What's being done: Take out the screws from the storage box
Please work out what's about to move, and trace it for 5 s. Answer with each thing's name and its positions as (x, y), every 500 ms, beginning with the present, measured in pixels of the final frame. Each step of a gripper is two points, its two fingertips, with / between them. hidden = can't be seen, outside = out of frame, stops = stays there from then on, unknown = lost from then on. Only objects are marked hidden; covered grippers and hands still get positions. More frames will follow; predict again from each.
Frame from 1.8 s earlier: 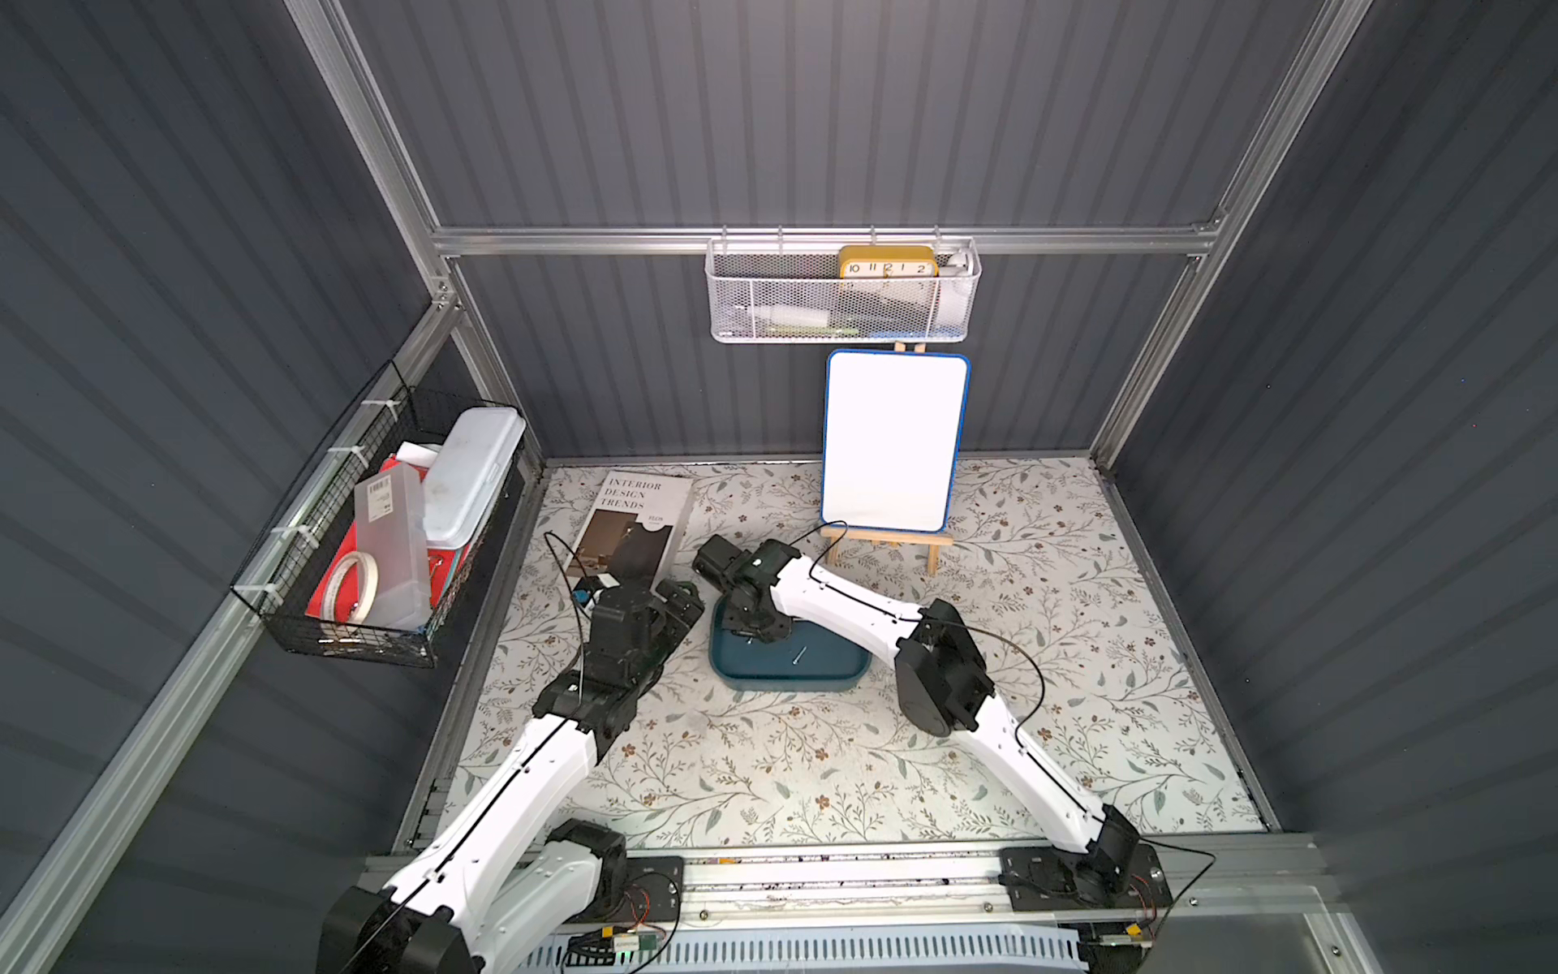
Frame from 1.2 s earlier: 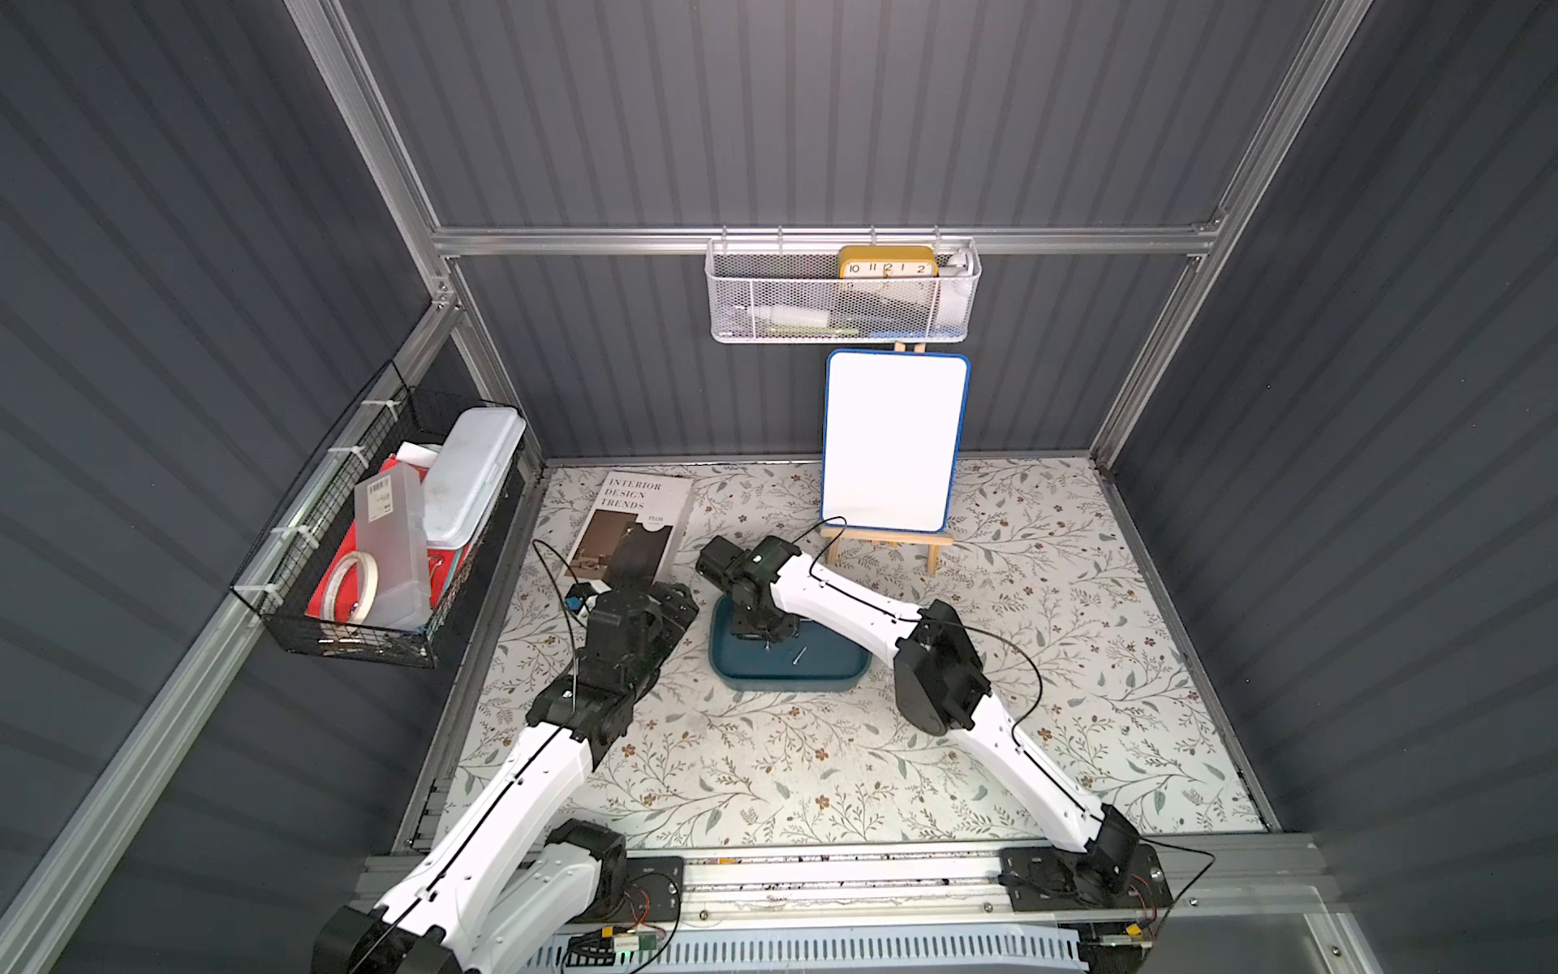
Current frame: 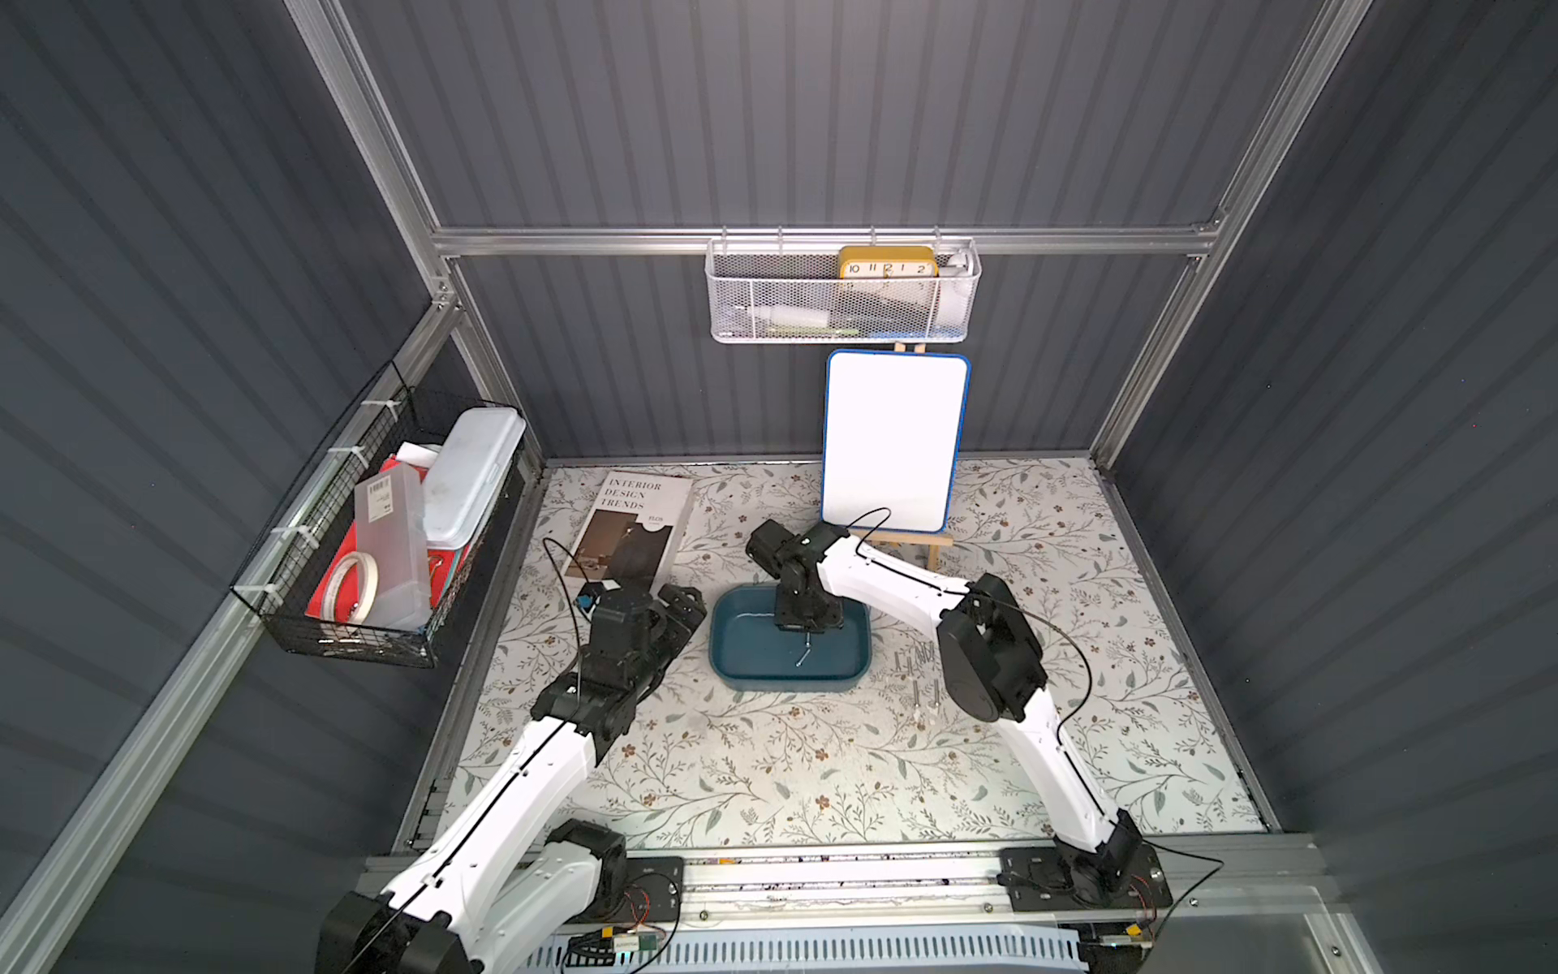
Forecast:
small silver screw: (803, 653) (820, 662) stops
robot's left gripper: (666, 637)/(695, 592) (675, 633)/(707, 591) (683, 617)/(716, 580) (691, 606)/(724, 571) (691, 603)/(724, 567) (691, 601)/(724, 566) (693, 603)/(726, 569) (692, 606)/(726, 571) (688, 612)/(721, 576) stops
robot's right gripper: (805, 629)/(808, 629) (811, 611)/(814, 611) (883, 621)/(887, 621) (958, 686)/(961, 686) (955, 698)/(961, 698) (942, 657)/(960, 660) (859, 609)/(878, 603) (799, 637)/(819, 622) (799, 631)/(817, 614) stops

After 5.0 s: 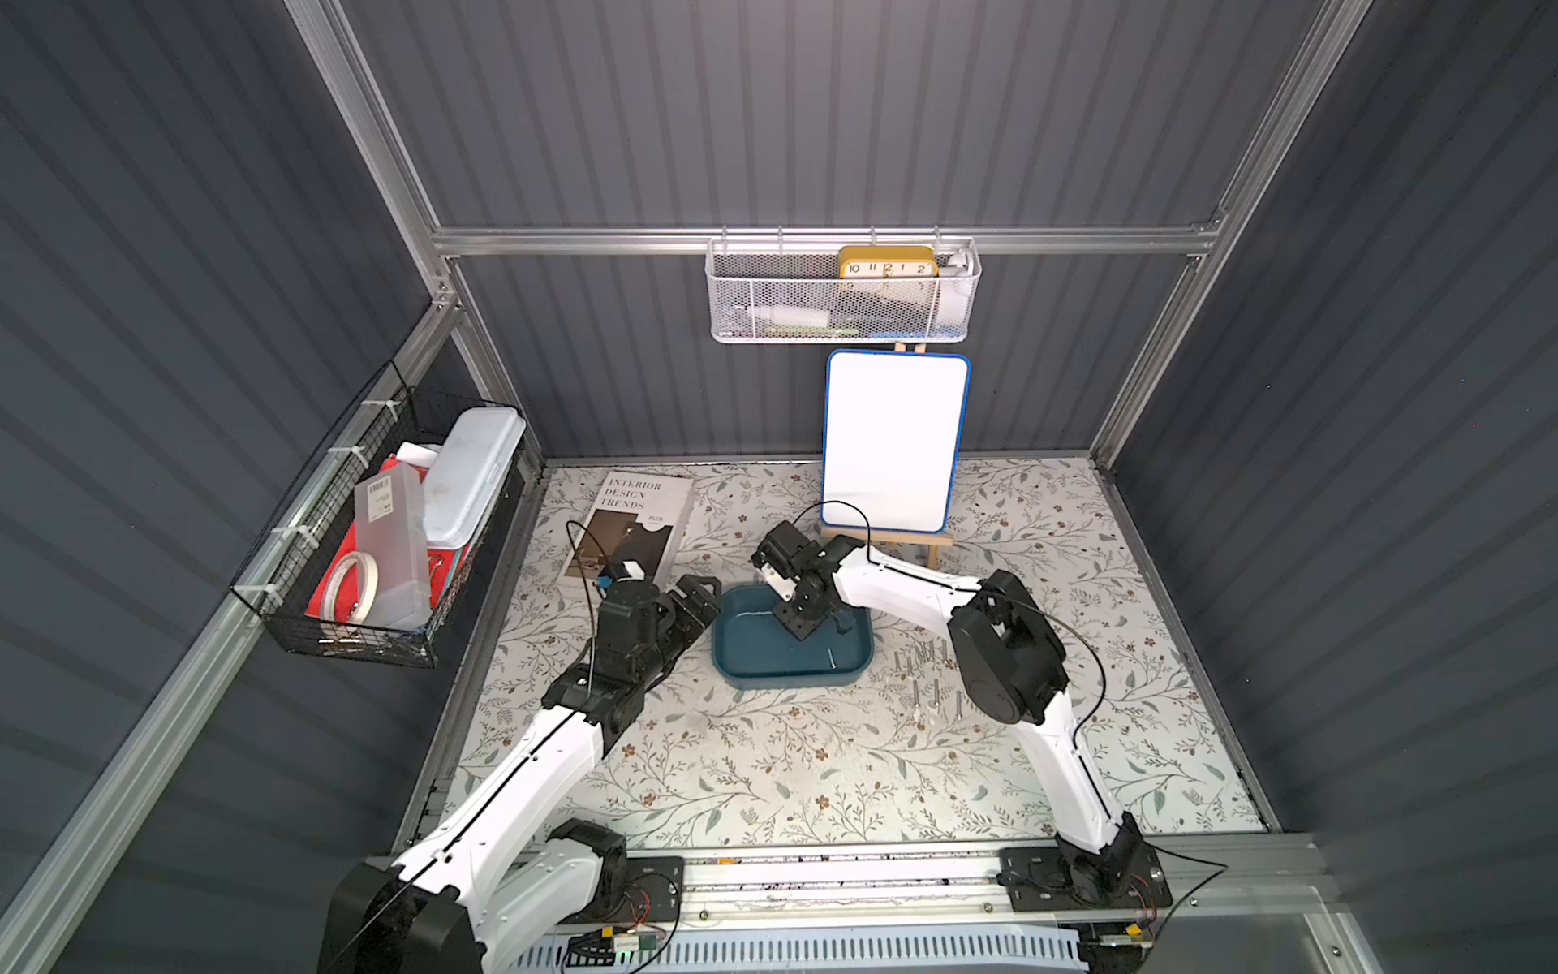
robot's right gripper: (792, 626)/(806, 613) (797, 624)/(801, 621) (796, 625)/(804, 619) (803, 629)/(806, 627) (811, 615)/(814, 614) (905, 647)/(908, 647) (907, 706)/(910, 706) (902, 710)/(908, 710) (897, 650)/(923, 650) (852, 631)/(879, 630) (860, 621)/(876, 621)

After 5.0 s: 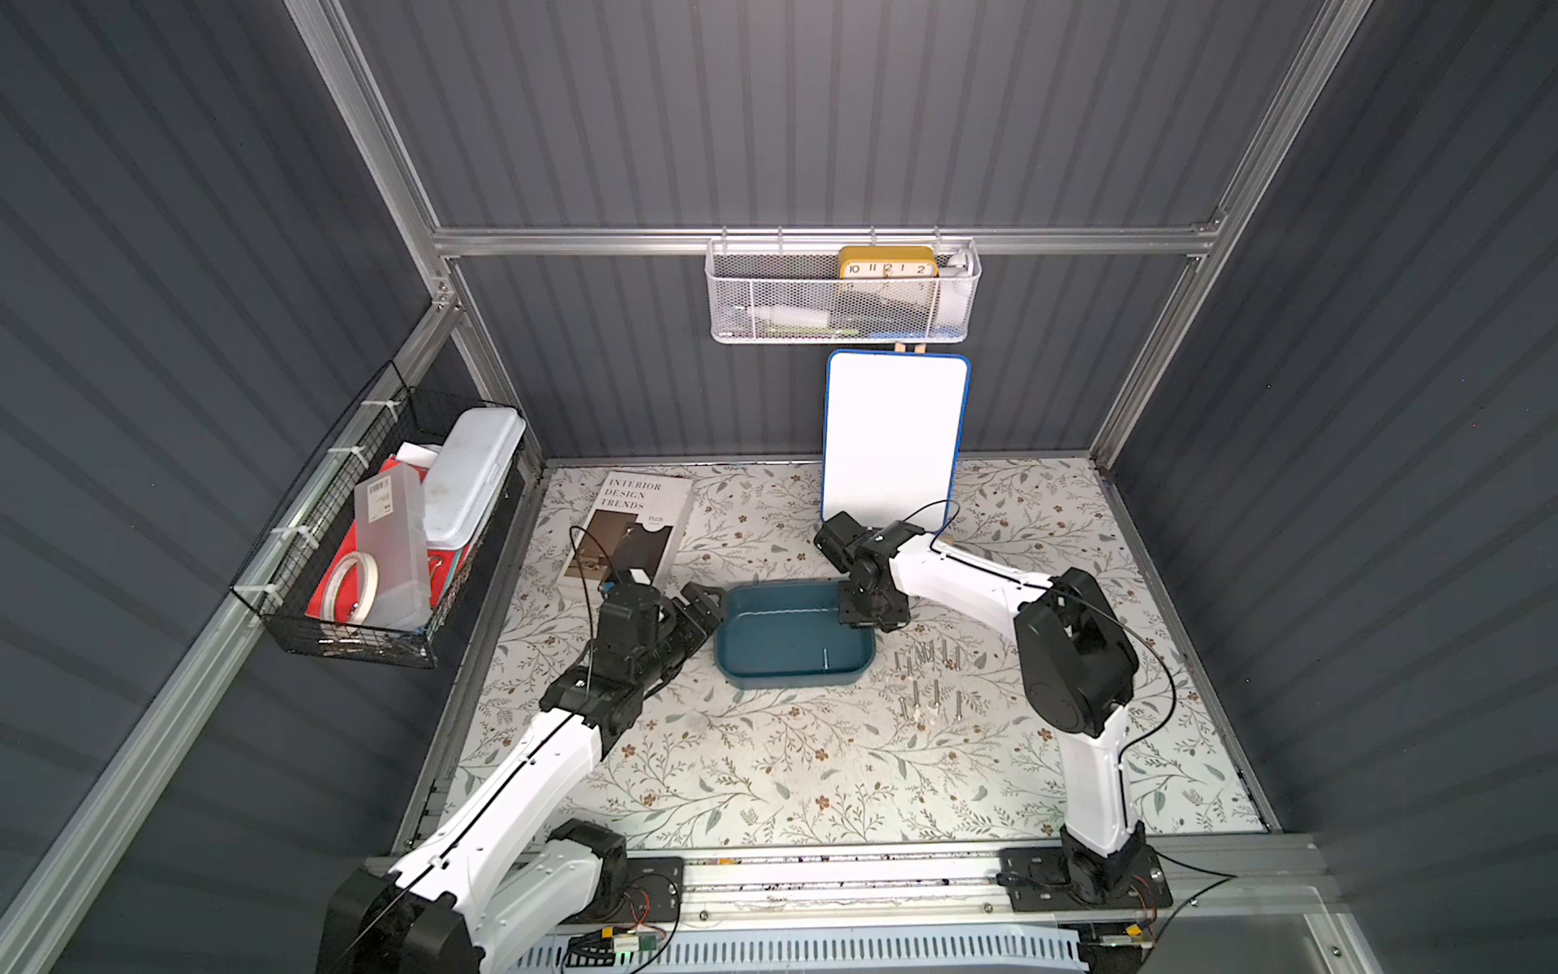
teal storage box: (796, 633) (786, 633) (794, 679) (779, 665) (757, 633) (779, 647) (794, 653) stops
small silver screw: (828, 657) (820, 657) (784, 662) (762, 653) (738, 616) (762, 633) (777, 636) (777, 643) (782, 647) stops
small silver screw: (794, 614) (786, 614) (781, 662) (760, 650) (735, 614) (752, 630) stops
robot's left gripper: (691, 631)/(723, 593) (686, 627)/(718, 588) (672, 613)/(705, 572) (672, 611)/(706, 570) (666, 608)/(699, 566) (668, 615)/(701, 573) (672, 621)/(704, 580) stops
robot's right gripper: (860, 621)/(876, 621) (859, 625)/(864, 625) (875, 676)/(880, 677) (856, 667)/(861, 668) (826, 645)/(830, 648) (850, 640)/(854, 640) (862, 634)/(866, 633) (857, 627)/(881, 623) (839, 592)/(868, 596) (805, 646)/(832, 648) (786, 649)/(810, 653)

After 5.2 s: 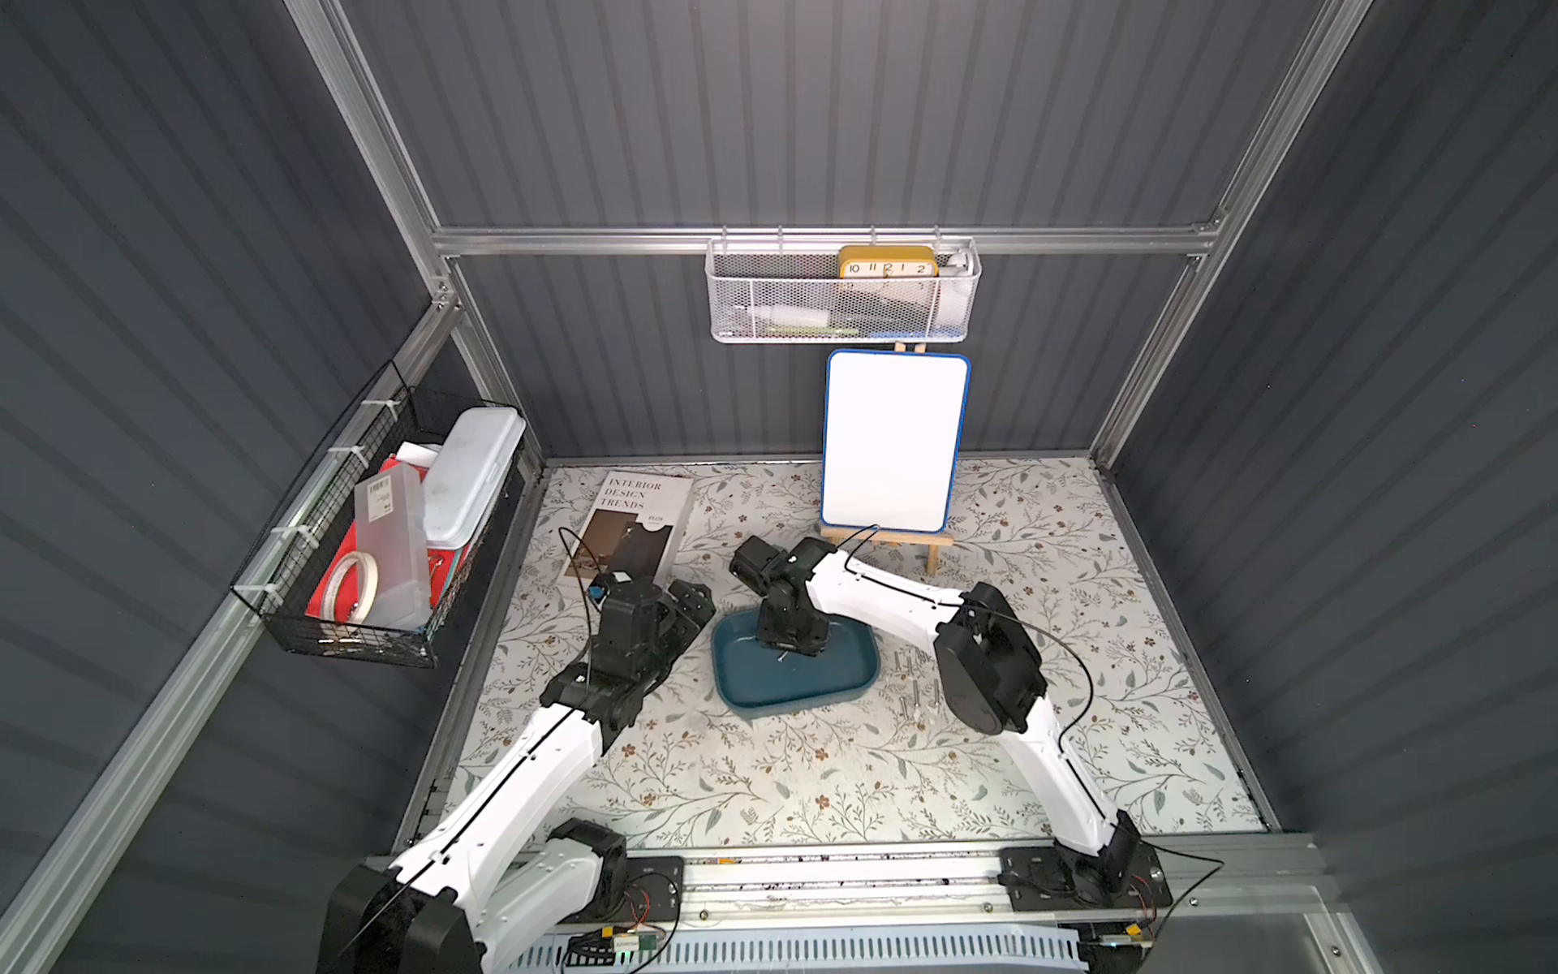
robot's left gripper: (674, 632)/(705, 589) (673, 637)/(704, 595) (670, 638)/(701, 594) (670, 638)/(701, 594) (669, 630)/(700, 586) (663, 608)/(693, 565) (665, 588)/(696, 549) (706, 568)/(742, 548) (752, 584)/(790, 580) (804, 600)/(845, 608) (793, 555)/(848, 568)
robot's right gripper: (776, 647)/(800, 651) (776, 653)/(795, 656) (784, 661)/(797, 662) (791, 660)/(795, 661) (788, 632)/(791, 633) (843, 623)/(847, 623) (975, 681)/(979, 682) (959, 716)/(963, 716) (950, 718)/(954, 718) (944, 717)/(955, 717) (940, 685)/(961, 687)

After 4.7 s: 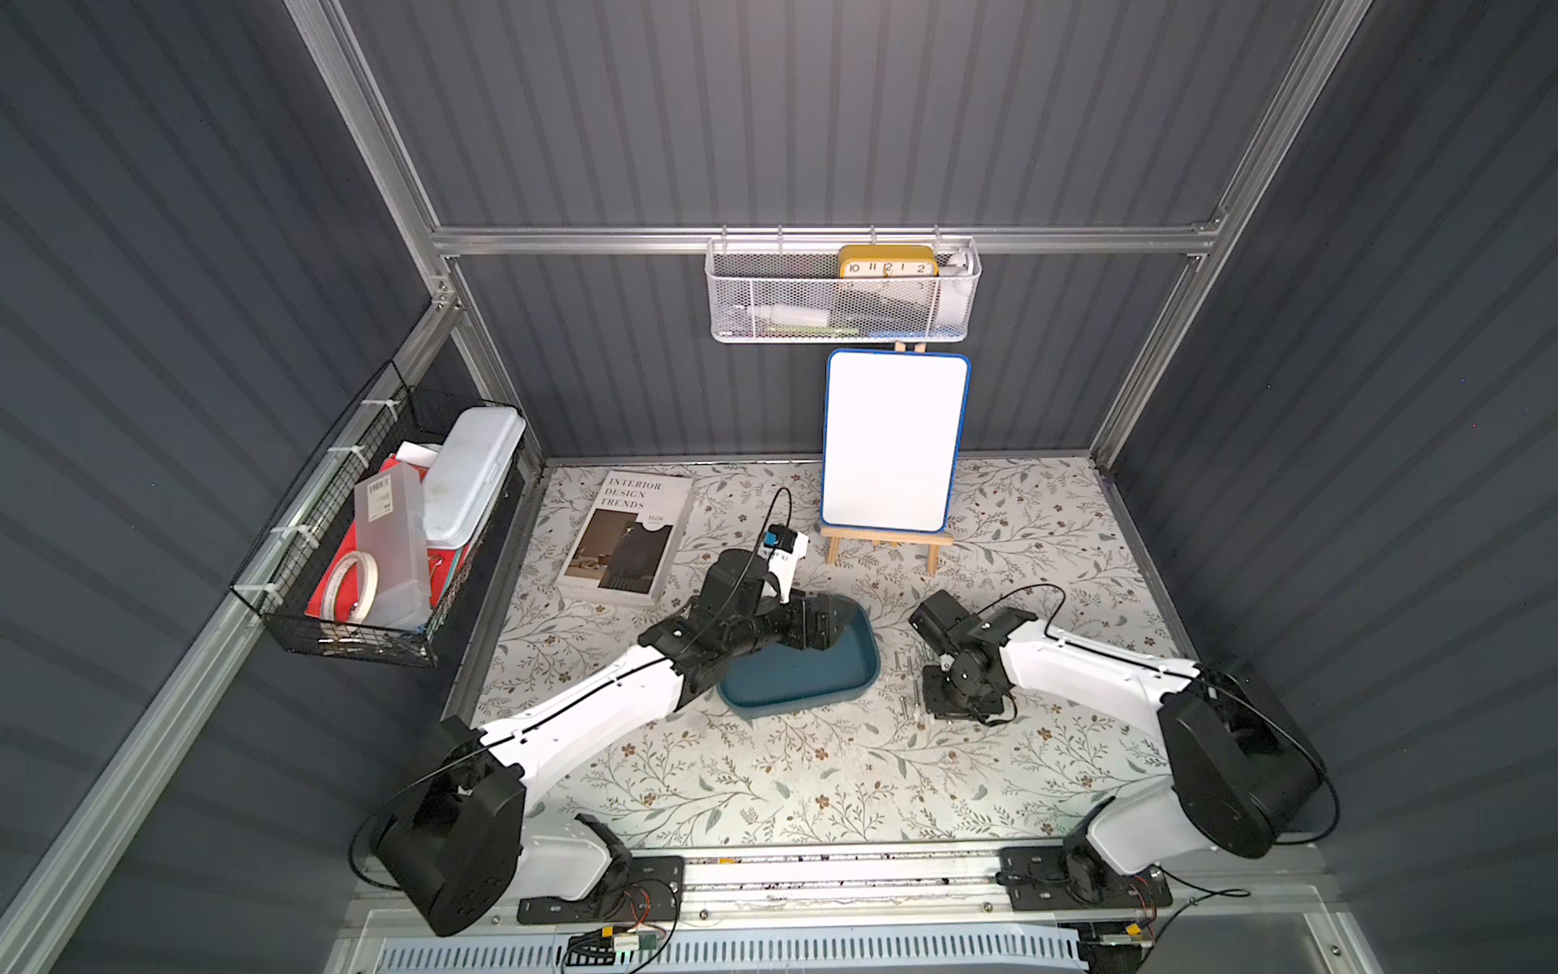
robot's left gripper: (807, 597)/(854, 608) (748, 507)/(810, 511) (561, 516)/(625, 489) (524, 538)/(583, 512) (549, 527)/(609, 520) stops
robot's right gripper: (939, 711)/(957, 712) (958, 641)/(986, 645) (1015, 597)/(1086, 614) (1046, 594)/(1110, 616) (1012, 585)/(1070, 598) (1000, 574)/(1058, 583) (1000, 574)/(1057, 583) (1000, 574)/(1057, 582) (1000, 574)/(1057, 582) (1004, 571)/(1063, 579) (998, 585)/(1055, 593)

